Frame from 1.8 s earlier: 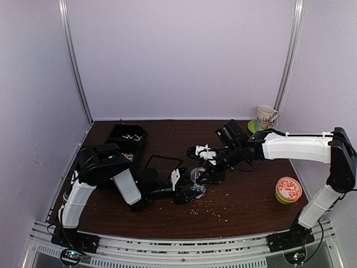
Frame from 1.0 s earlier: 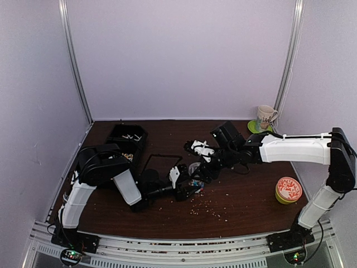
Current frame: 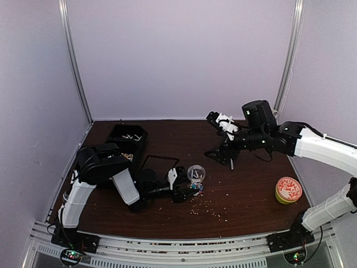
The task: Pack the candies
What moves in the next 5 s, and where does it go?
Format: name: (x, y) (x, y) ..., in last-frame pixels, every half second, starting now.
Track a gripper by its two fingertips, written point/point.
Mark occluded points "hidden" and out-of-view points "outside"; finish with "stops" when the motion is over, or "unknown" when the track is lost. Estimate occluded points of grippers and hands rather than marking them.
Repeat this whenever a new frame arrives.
clear jar of candies: (196, 182) (197, 185) (197, 187) (198, 189) (199, 190) (199, 190) (199, 190) (199, 189) (198, 185) (197, 182) (197, 182)
clear jar lid: (196, 172) (197, 175) (197, 177) (198, 180) (199, 181) (200, 181) (199, 181) (199, 179) (198, 175) (197, 172) (197, 171)
robot's left gripper: (194, 178)/(198, 190) (195, 181)/(198, 193) (196, 183)/(199, 196) (197, 185)/(198, 198) (198, 186)/(199, 199) (198, 186)/(199, 199) (198, 186)/(199, 199) (198, 185)/(199, 198) (196, 180)/(199, 192) stops
robot's right gripper: (205, 154)/(217, 134) (208, 155)/(217, 135) (204, 165)/(209, 142) (203, 176)/(203, 152) (203, 189)/(199, 166) (201, 189)/(197, 168) (199, 190)/(197, 170) (198, 188)/(198, 173) (195, 182)/(198, 168) (193, 181)/(200, 165) (200, 163)/(212, 143)

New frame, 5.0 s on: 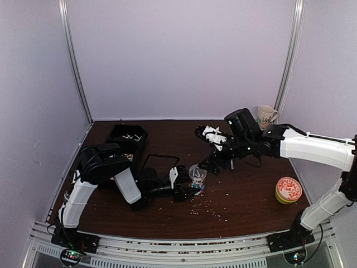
clear jar of candies: (197, 181) (197, 183) (199, 186) (199, 190) (199, 192) (199, 192) (199, 192) (199, 192) (199, 190) (198, 187) (198, 185)
clear jar lid: (197, 171) (198, 173) (199, 176) (199, 180) (200, 183) (200, 183) (199, 182) (199, 182) (199, 180) (199, 177) (198, 175)
robot's left gripper: (195, 178)/(199, 190) (195, 179)/(199, 191) (197, 182)/(199, 195) (199, 187)/(199, 200) (199, 188)/(199, 201) (199, 188)/(198, 201) (198, 187)/(198, 201) (198, 187)/(198, 200) (198, 186)/(199, 199) (197, 182)/(200, 194) (196, 180)/(200, 192)
robot's right gripper: (199, 166)/(210, 146) (211, 144)/(229, 128) (204, 160)/(214, 137) (202, 176)/(204, 151) (203, 190)/(199, 166) (202, 193)/(198, 174) (199, 190)/(197, 173) (198, 190)/(196, 175) (197, 189)/(197, 174) (195, 185)/(198, 171) (193, 182)/(199, 169)

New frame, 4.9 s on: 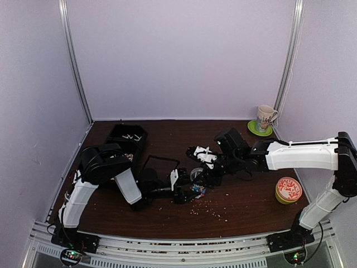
clear jar of candies: (198, 185) (197, 185) (196, 185) (197, 191) (197, 192) (197, 192) (197, 190) (197, 185) (196, 183) (196, 187) (196, 191)
clear jar lid: (199, 175) (197, 174) (197, 176) (198, 182) (198, 182) (198, 182) (197, 180) (196, 174) (195, 172) (196, 177) (196, 181)
robot's left gripper: (196, 180)/(200, 192) (194, 177)/(198, 189) (196, 183)/(197, 195) (197, 187)/(197, 200) (198, 188)/(197, 201) (198, 188)/(197, 201) (197, 186)/(198, 199) (195, 179)/(198, 191) (193, 177)/(198, 188) (193, 179)/(197, 192) (196, 187)/(196, 200)
robot's right gripper: (193, 182)/(199, 169) (189, 179)/(200, 165) (198, 177)/(202, 154) (205, 191)/(201, 168) (202, 192)/(197, 170) (199, 193)/(196, 174) (197, 189)/(196, 174) (192, 182)/(196, 168) (190, 178)/(198, 165) (195, 180)/(202, 159) (202, 192)/(198, 168)

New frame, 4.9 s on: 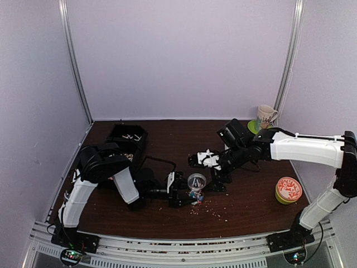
clear jar of candies: (196, 191) (196, 192) (196, 192) (196, 191) (196, 190) (196, 185) (200, 175) (194, 151) (188, 144) stops
clear jar lid: (196, 181) (197, 182) (197, 182) (197, 182) (196, 180) (196, 175) (200, 165) (194, 141) (188, 134) stops
robot's left gripper: (196, 187)/(196, 200) (197, 188)/(196, 201) (196, 188)/(196, 201) (196, 187)/(196, 200) (195, 185)/(196, 198) (195, 183)/(196, 197) (187, 177)/(194, 194) (186, 176)/(194, 193) (187, 176)/(195, 193) (189, 175)/(198, 191) (177, 144)/(194, 158)
robot's right gripper: (202, 191)/(200, 167) (198, 191)/(194, 170) (197, 192)/(194, 172) (196, 191)/(194, 174) (194, 189)/(193, 174) (192, 187)/(193, 172) (196, 175)/(200, 162) (189, 146)/(197, 136) (182, 136)/(191, 128) (180, 134)/(194, 122) (219, 117)/(238, 107)

